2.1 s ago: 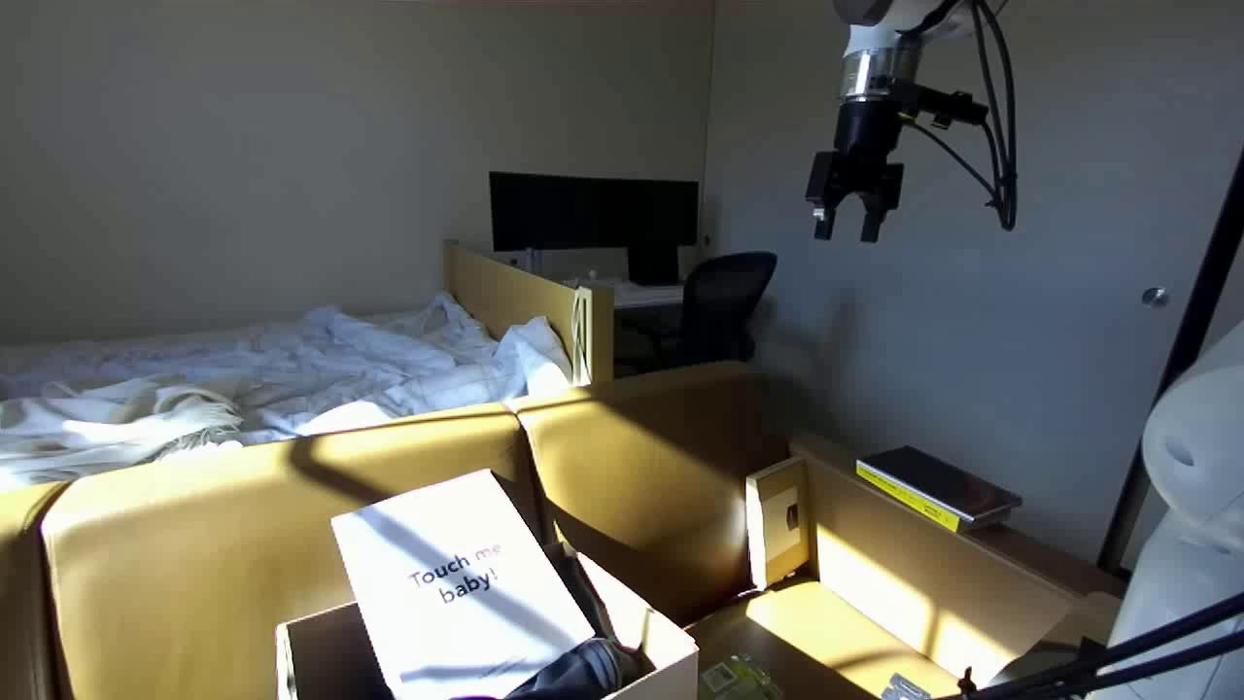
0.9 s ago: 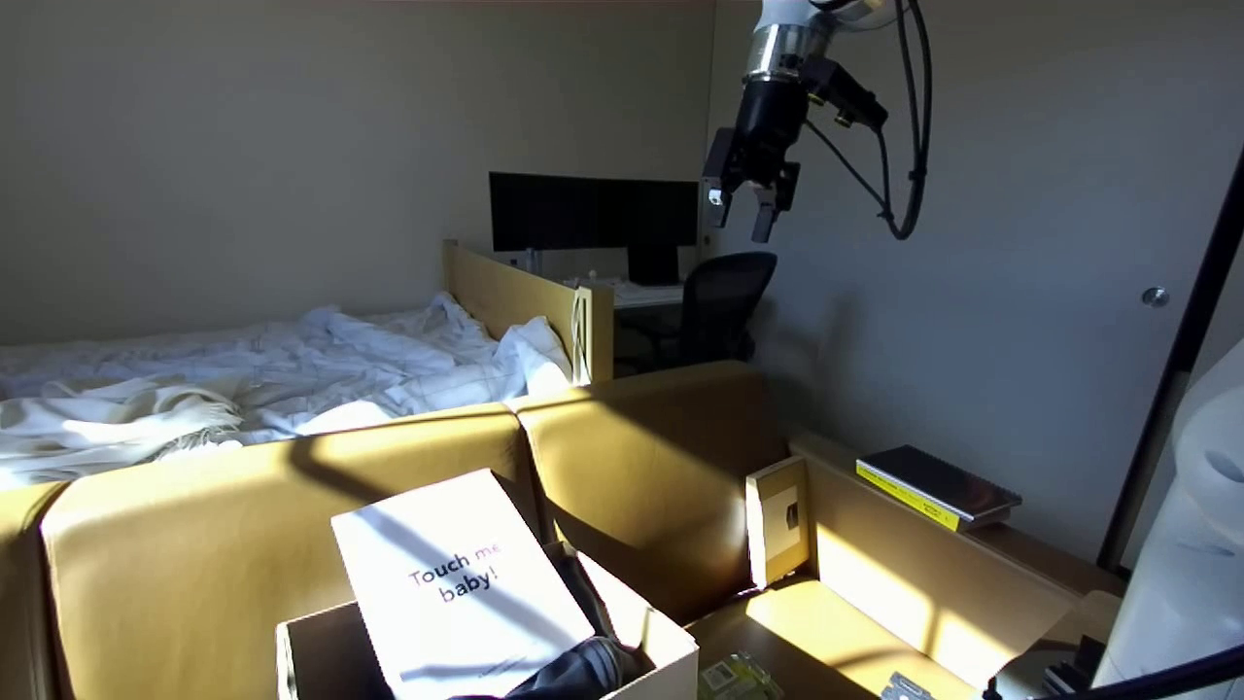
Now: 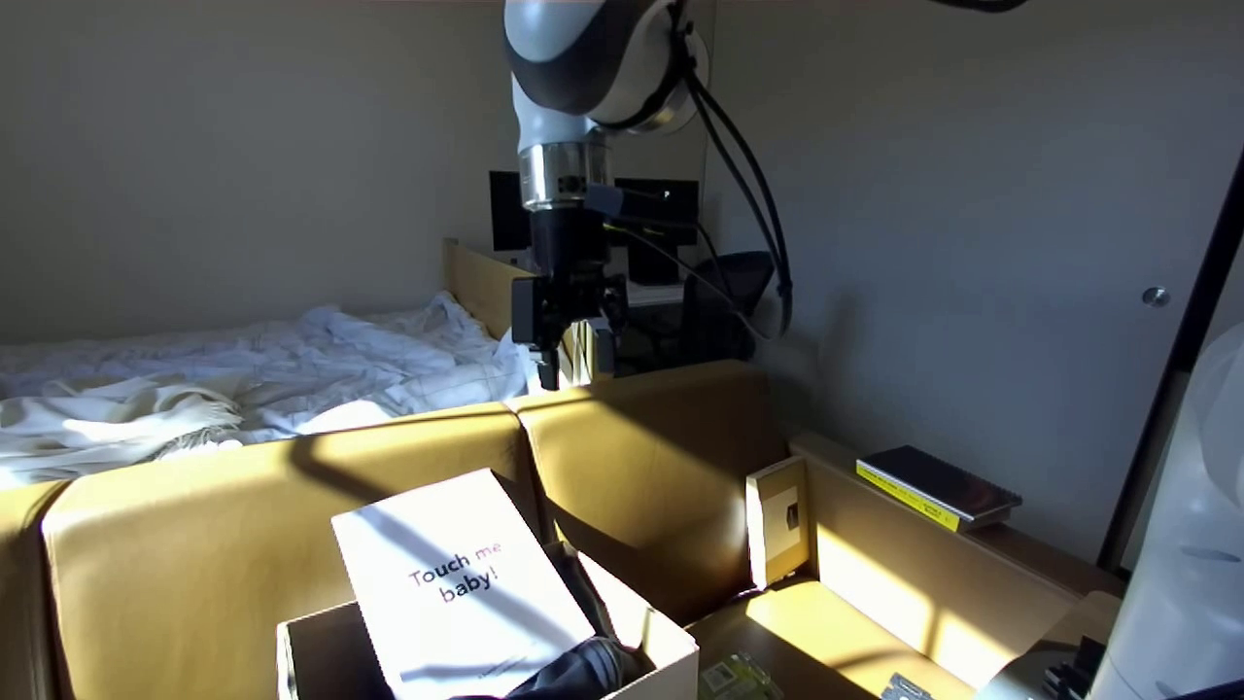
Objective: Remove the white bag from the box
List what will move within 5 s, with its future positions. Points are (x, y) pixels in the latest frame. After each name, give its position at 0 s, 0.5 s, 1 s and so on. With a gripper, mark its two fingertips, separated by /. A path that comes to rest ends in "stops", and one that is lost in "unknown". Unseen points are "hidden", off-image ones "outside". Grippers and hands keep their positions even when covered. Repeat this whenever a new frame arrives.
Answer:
gripper: (607, 373)/(553, 390) (599, 367)/(545, 383) (492, 353)/(425, 362) (356, 455)/(263, 463) (340, 507)/(249, 520) (379, 514)/(293, 535) (372, 570)/(290, 599) (412, 535)/(342, 562) (449, 522)/(389, 553) (388, 507)/(319, 533) (411, 541)/(346, 571)

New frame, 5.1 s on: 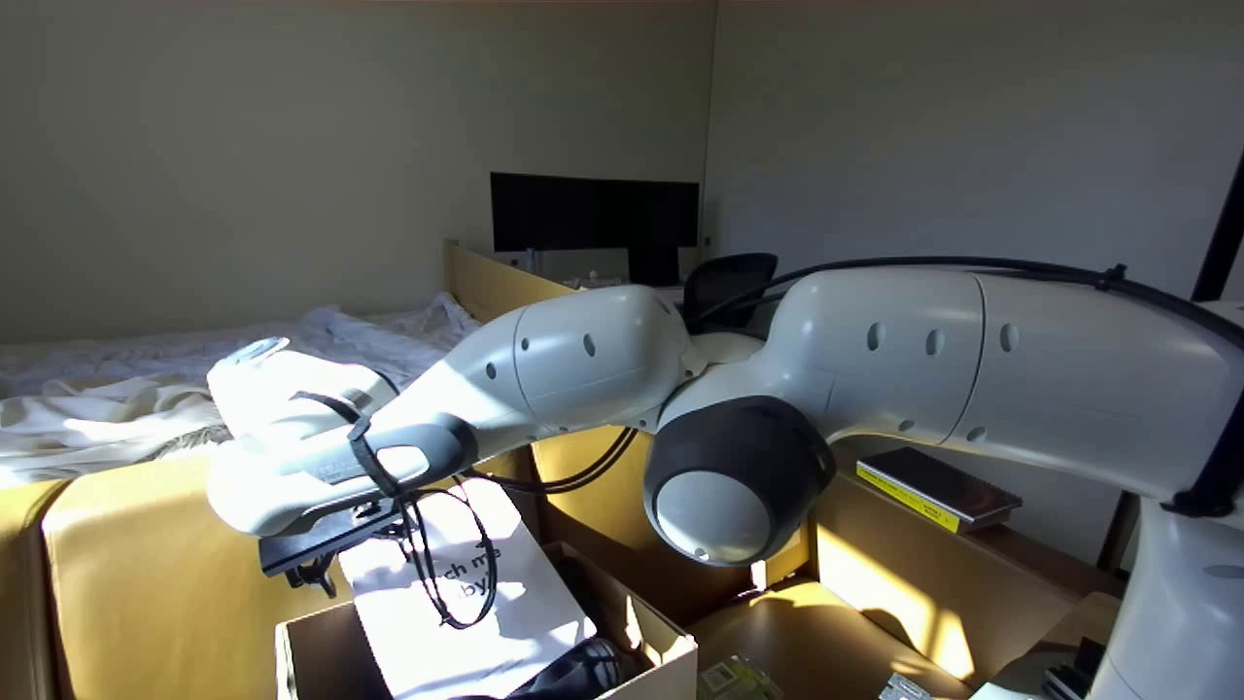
white paper bag with text: (461, 591) (468, 587) (499, 581) (503, 581) (498, 583) (503, 582) (510, 582) (511, 581) (513, 581) (483, 528) (448, 465)
gripper: (405, 556)/(339, 587) (421, 550)/(358, 586) (464, 522)/(408, 557) (487, 499)/(434, 525) (433, 548)/(371, 568) (459, 576)/(402, 595) (484, 561)/(434, 582) (471, 590)/(443, 602) (467, 586)/(453, 592) (441, 554)/(427, 559) (405, 456)/(390, 461)

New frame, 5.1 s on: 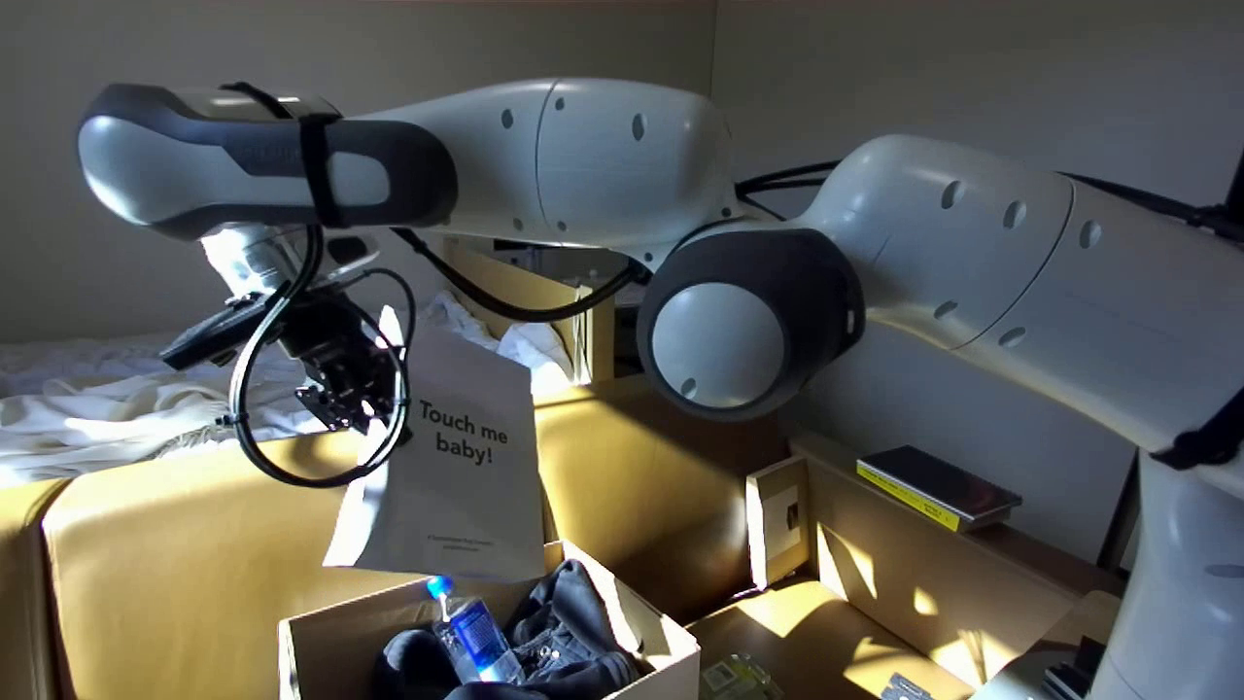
white paper bag with text: (443, 457) (500, 373) (564, 377) (628, 386) (685, 399) (690, 429) (706, 463) (733, 500) (760, 538) (773, 538) (774, 549)
gripper: (406, 440)/(392, 445) (460, 350)/(449, 355) (565, 340)/(556, 347) (640, 364)/(633, 371) (644, 367)/(637, 373) (638, 413)/(634, 415) (673, 450)/(671, 449) (685, 450)/(684, 448) (717, 461)/(720, 454) (721, 454)/(729, 446) (709, 434)/(717, 426)

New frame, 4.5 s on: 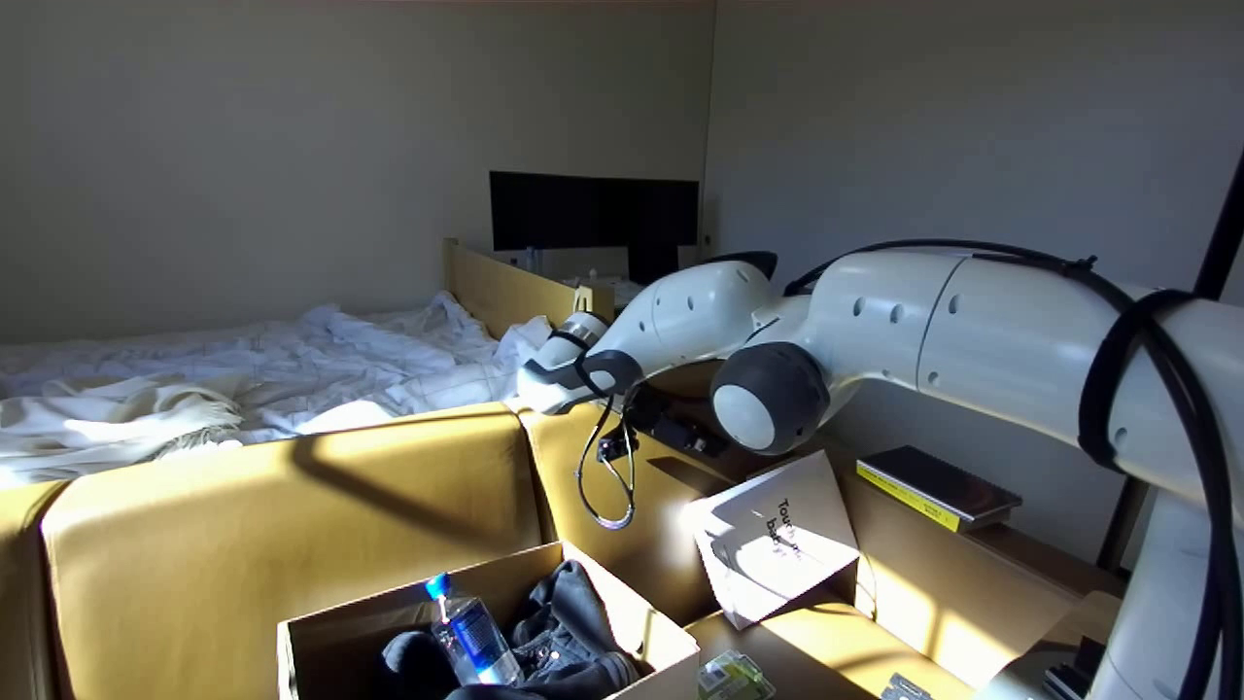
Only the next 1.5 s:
gripper: (721, 453)/(729, 445) (708, 432)/(716, 424) (695, 371)/(698, 382) (658, 335)/(646, 359)

